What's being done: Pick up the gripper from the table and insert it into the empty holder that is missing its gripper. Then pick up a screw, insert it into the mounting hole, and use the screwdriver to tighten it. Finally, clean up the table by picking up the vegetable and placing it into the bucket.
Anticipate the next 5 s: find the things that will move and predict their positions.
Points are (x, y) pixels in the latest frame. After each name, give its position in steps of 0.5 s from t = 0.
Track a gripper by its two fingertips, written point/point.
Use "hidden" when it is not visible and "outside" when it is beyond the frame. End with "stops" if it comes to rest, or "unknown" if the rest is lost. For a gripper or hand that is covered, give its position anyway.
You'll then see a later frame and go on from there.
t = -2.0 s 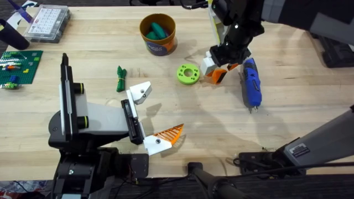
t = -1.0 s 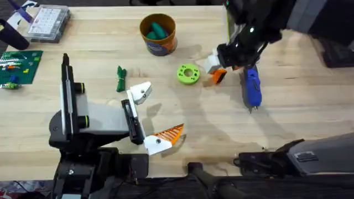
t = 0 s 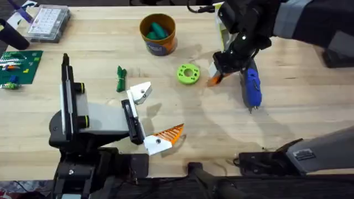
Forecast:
orange gripper finger: (215, 78) (216, 77) (220, 67) (225, 42) (216, 43) (201, 53) (185, 64) (183, 73) (175, 78) (168, 87) (168, 95)
robot's right gripper: (215, 78)/(223, 75) (219, 76)/(219, 76) (223, 69)/(223, 69) (231, 42)/(231, 42) (220, 40)/(220, 40) (196, 64)/(196, 64) (193, 66)/(193, 66) (192, 77)/(192, 77) (182, 80)/(182, 80) (177, 89)/(177, 89) (175, 96)/(175, 96)

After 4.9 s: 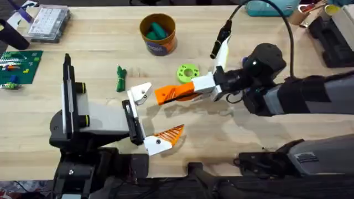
orange gripper finger: (169, 94) (166, 99) (166, 97) (166, 95) (164, 96) (161, 95) (161, 95) (156, 94) (153, 94) stops
robot's right gripper: (177, 95)/(177, 95) (174, 100)/(174, 100) (174, 99)/(174, 99) (174, 97)/(174, 97) (171, 98)/(171, 98) (169, 97)/(169, 97) (168, 98)/(168, 98) (165, 97)/(165, 97) (159, 95)/(159, 95) (156, 95)/(156, 95) (157, 93)/(157, 93)

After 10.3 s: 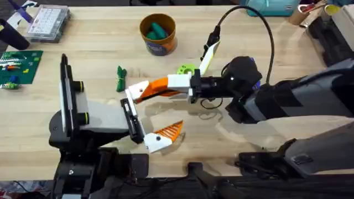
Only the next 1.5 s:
robot's right gripper: (153, 87)/(154, 89) (151, 78)/(155, 90) (153, 76)/(158, 89) (172, 62)/(180, 75)

